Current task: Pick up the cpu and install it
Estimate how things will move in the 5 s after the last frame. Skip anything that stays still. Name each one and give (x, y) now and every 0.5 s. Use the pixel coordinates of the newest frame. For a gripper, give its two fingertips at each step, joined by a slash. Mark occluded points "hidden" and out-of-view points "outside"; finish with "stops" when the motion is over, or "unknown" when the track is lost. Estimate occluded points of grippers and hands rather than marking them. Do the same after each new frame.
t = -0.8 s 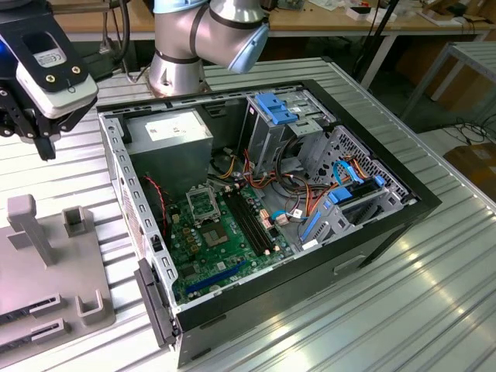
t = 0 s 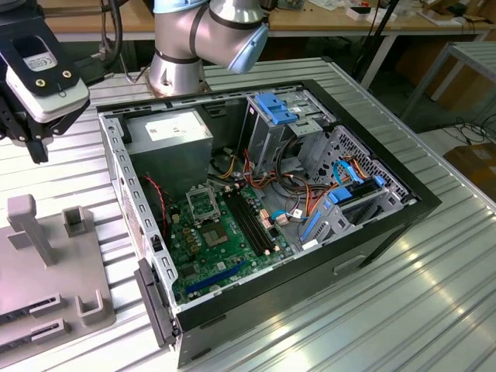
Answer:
gripper: (41, 157)/(40, 157) (32, 161)/(31, 161) (22, 165)/(21, 165) (21, 166)/(20, 166) (21, 166)/(20, 166) (21, 167)/(20, 167) (20, 169)/(19, 169) (16, 174)/(15, 174) (9, 176)/(8, 176) stops

